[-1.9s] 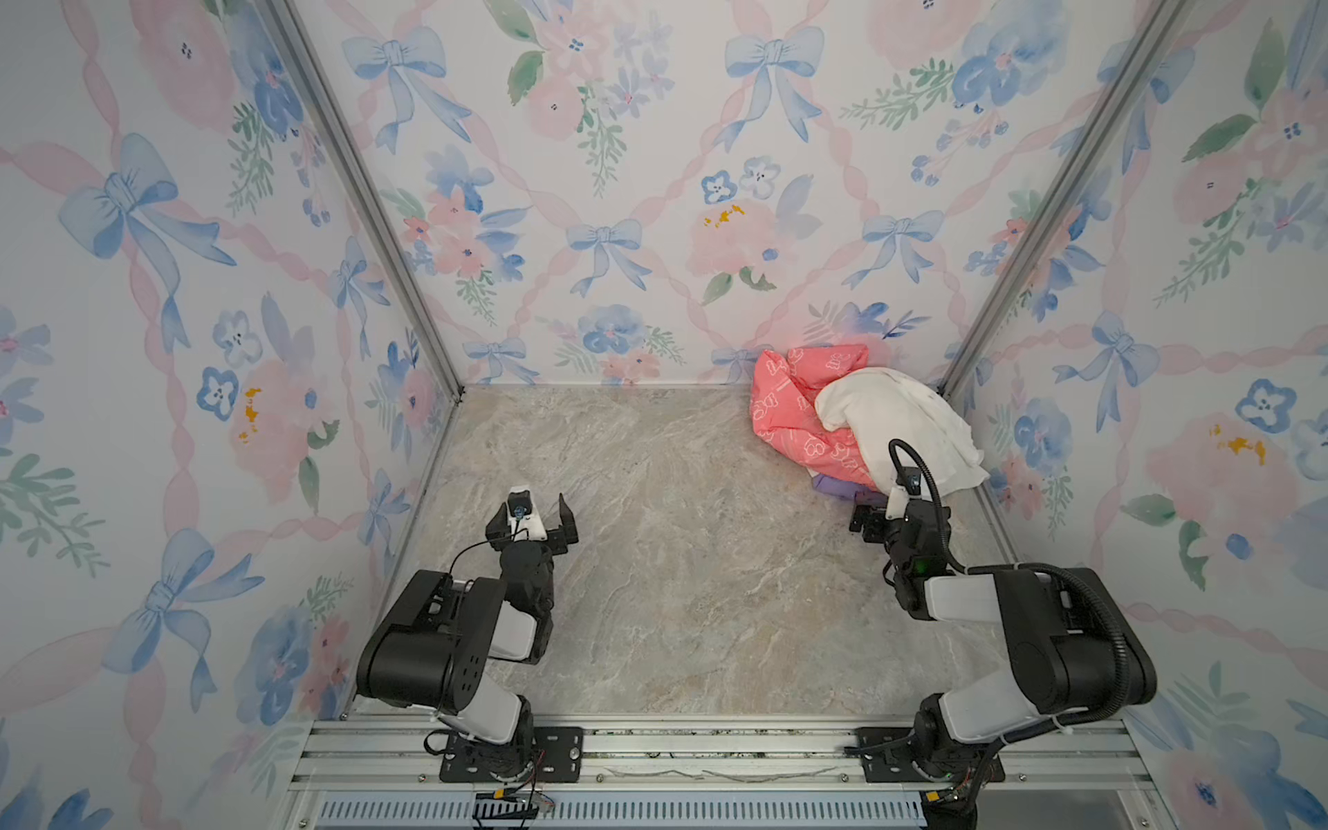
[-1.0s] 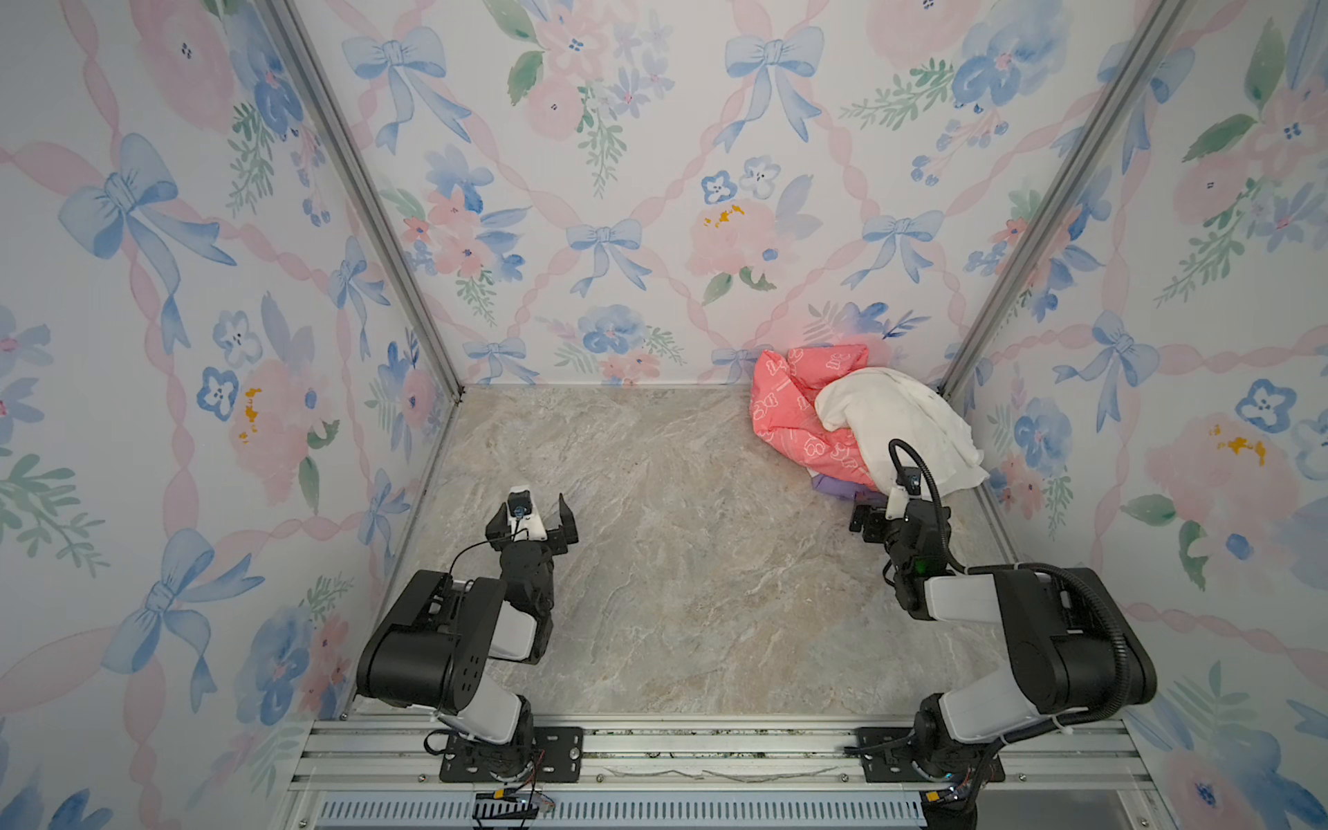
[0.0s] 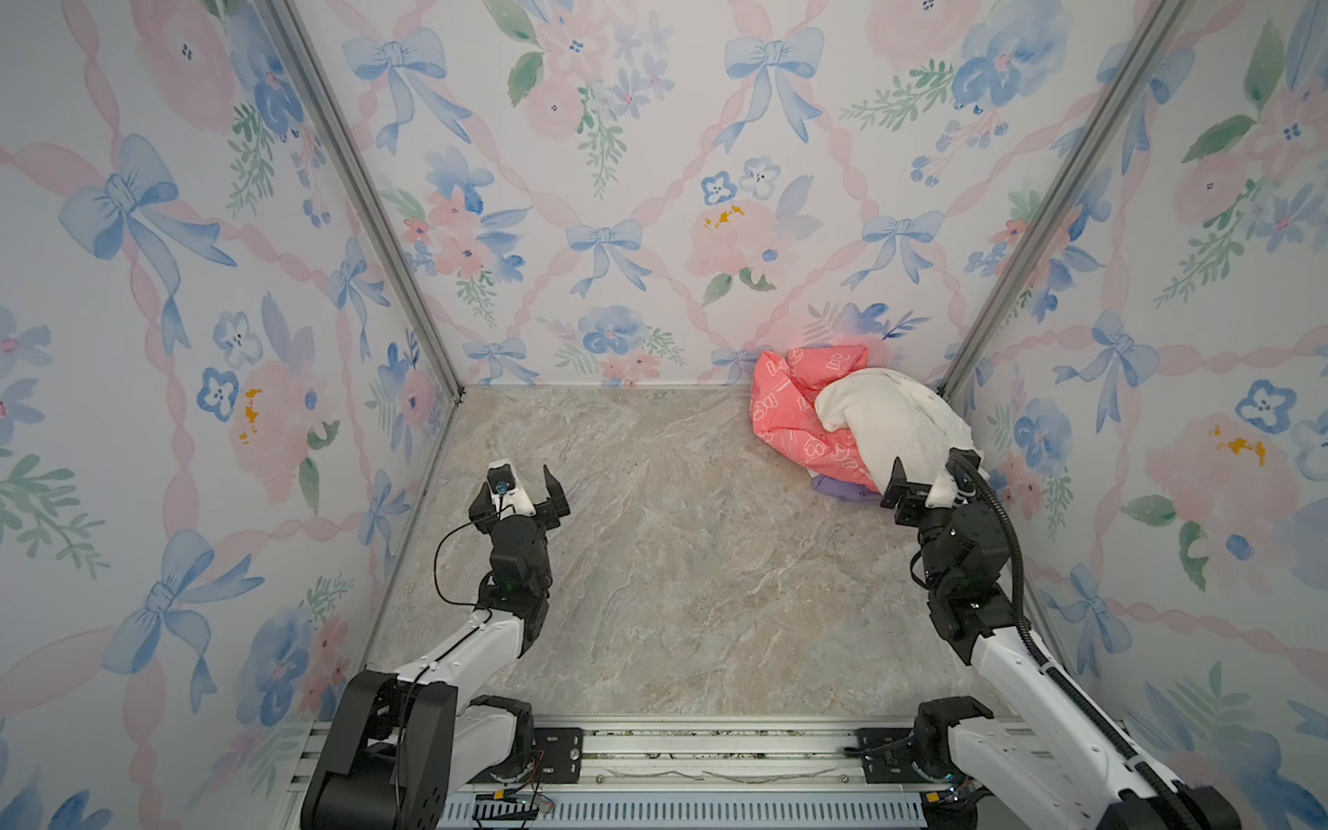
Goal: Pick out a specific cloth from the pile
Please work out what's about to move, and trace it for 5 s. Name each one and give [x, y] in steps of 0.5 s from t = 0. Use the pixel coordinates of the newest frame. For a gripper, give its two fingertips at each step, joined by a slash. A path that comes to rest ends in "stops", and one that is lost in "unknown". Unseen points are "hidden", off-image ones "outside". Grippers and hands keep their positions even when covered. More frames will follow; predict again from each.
robot's left gripper: [489, 483]/[545, 468] [517, 465]/[572, 458] [544, 462]/[596, 459] [547, 462]/[599, 458] [547, 461]/[599, 457] [547, 461]/[599, 458] [547, 462]/[599, 459] [541, 461]/[594, 456] [542, 451]/[595, 447] [555, 424]/[608, 425] [583, 398]/[631, 408]
robot's right gripper: [897, 460]/[959, 467] [959, 497]/[1017, 530] [890, 510]/[924, 552] [856, 505]/[869, 539] [841, 480]/[849, 508] [846, 485]/[851, 508] [846, 485]/[848, 493] [849, 479]/[849, 481] [864, 452]/[865, 453] [872, 429]/[873, 431] [870, 395]/[871, 397]

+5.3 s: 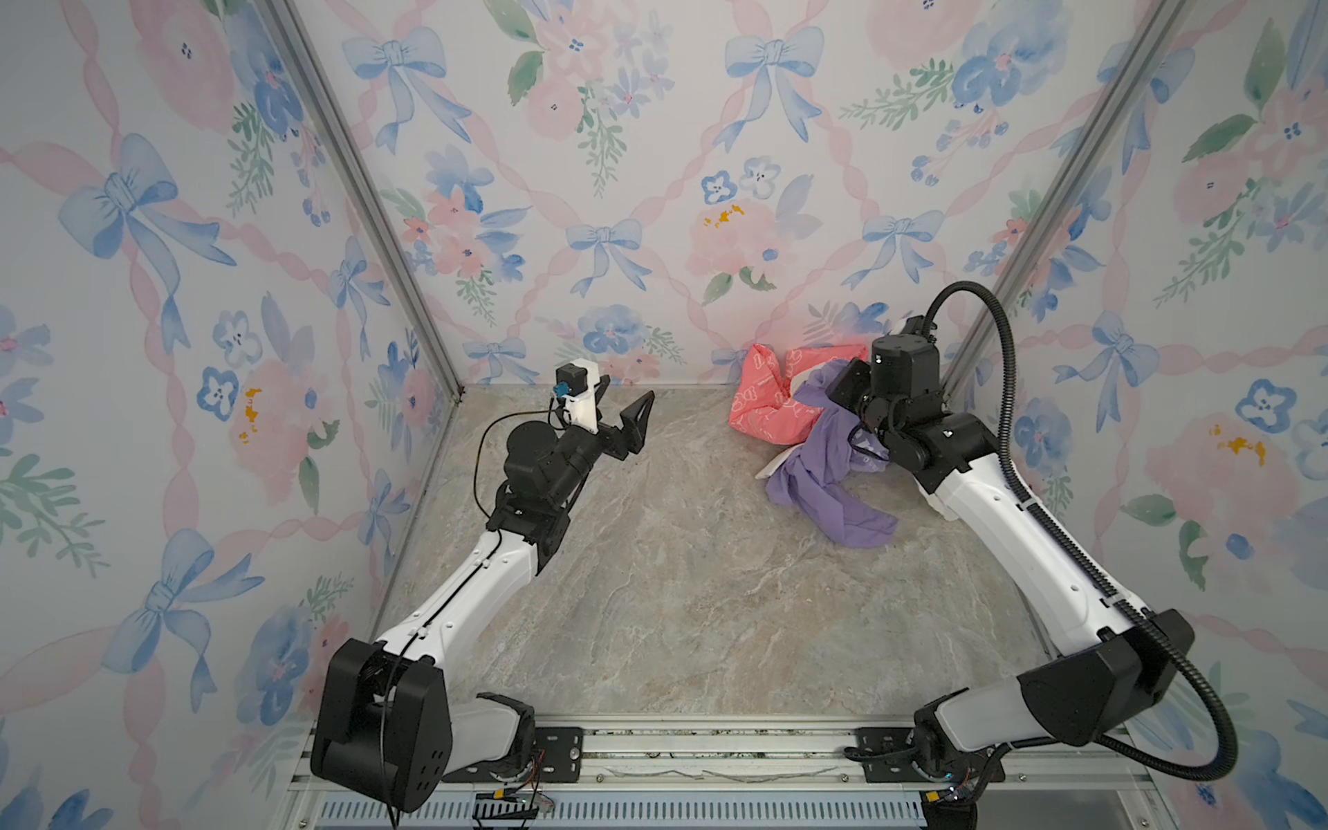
purple printed shirt: [828, 465] [772, 466] [747, 476] [741, 479] [739, 471] [726, 439] [695, 409] [648, 386] [574, 368] [540, 389] [571, 416]
white cloth: [901, 434] [874, 472] [854, 487] [849, 491] [843, 489] [829, 491] [808, 494] [794, 492] stops
robot's left gripper: [610, 380]/[652, 395] [660, 372]/[694, 395] [720, 385]/[747, 411] [744, 392]/[761, 411] [749, 374]/[751, 376] [742, 309]/[745, 311] [698, 236]/[701, 238] [612, 224]/[615, 226] [494, 206]/[498, 207] [533, 273]/[536, 273] [588, 309]/[591, 309]
robot's right gripper: [849, 370]/[851, 371] [798, 366]/[800, 366] [782, 374]/[784, 374] [765, 381]/[767, 380] [761, 370]/[798, 365] [838, 357]/[886, 365] [832, 365]/[886, 376] [811, 365]/[866, 376] [802, 367]/[857, 376] stops

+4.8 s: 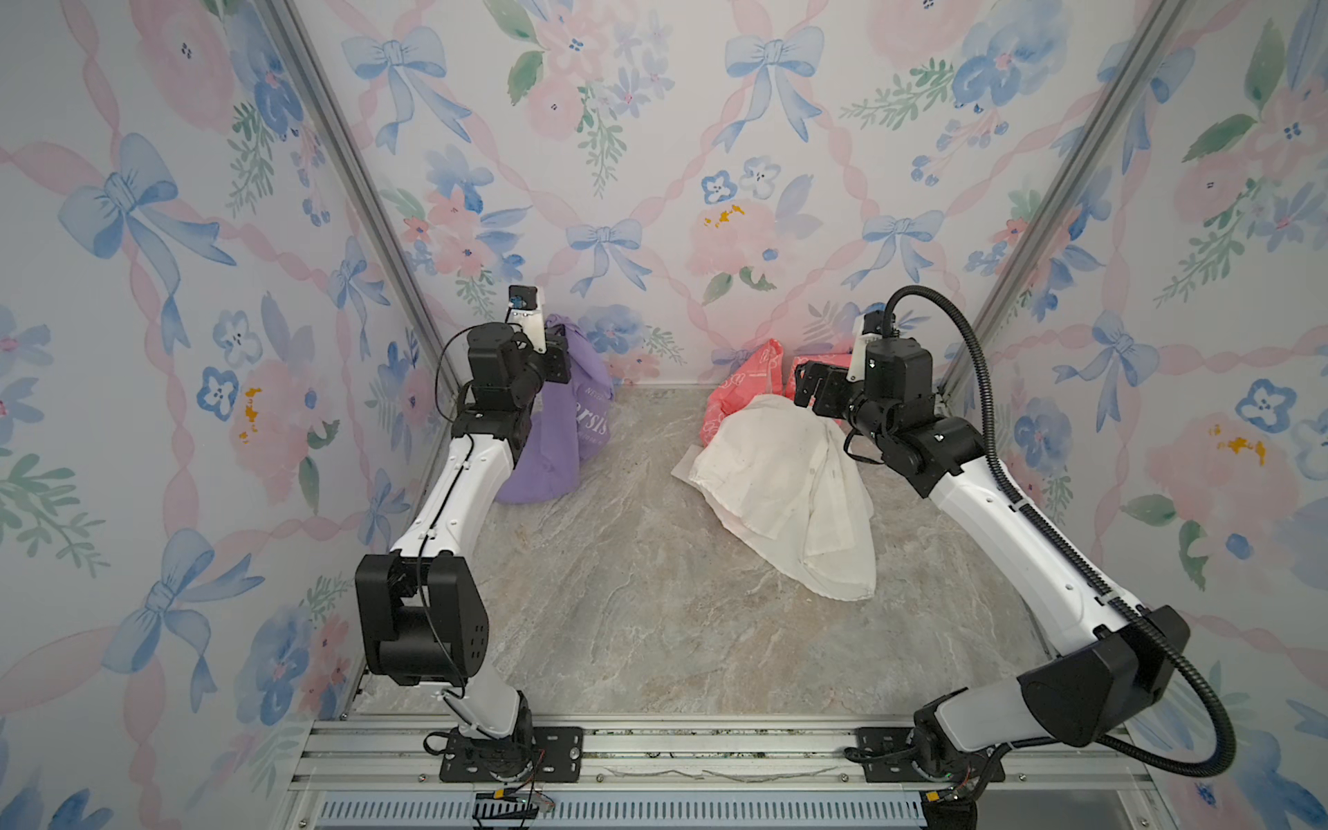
purple printed shirt: [552, 421] [593, 411] [600, 434] [590, 448] [573, 467] stops
robot's left gripper: [558, 327]/[561, 327] [638, 292]/[641, 293] [554, 333]/[556, 333] [497, 392]/[500, 391] [447, 425]/[493, 410] [435, 423]/[490, 402] [476, 453]/[529, 438] [480, 490]/[531, 476] [479, 492]/[531, 478] [498, 498]/[549, 487] [515, 493]/[567, 487]
robot's right gripper: [797, 369]/[851, 377] [793, 366]/[847, 375] [792, 366]/[845, 375] [783, 368]/[836, 376] [783, 369]/[835, 376] [786, 372]/[838, 379] [826, 406]/[880, 414] [860, 476]/[913, 483] [867, 490]/[920, 497] stops

